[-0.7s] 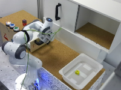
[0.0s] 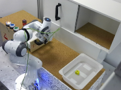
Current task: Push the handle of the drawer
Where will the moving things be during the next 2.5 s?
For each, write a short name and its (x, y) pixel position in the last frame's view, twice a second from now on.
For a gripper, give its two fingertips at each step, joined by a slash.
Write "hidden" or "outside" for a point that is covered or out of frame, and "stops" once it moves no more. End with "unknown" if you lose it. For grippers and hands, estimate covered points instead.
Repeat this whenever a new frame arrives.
wooden drawer with black handle: (37, 40) (37, 40) (37, 40) (36, 40) (35, 38) (33, 37)
gripper: (47, 40)/(43, 36) (48, 41)/(44, 37) (47, 40)/(45, 38) (46, 39)/(45, 38) (44, 38)/(43, 37) (42, 36)/(41, 36)

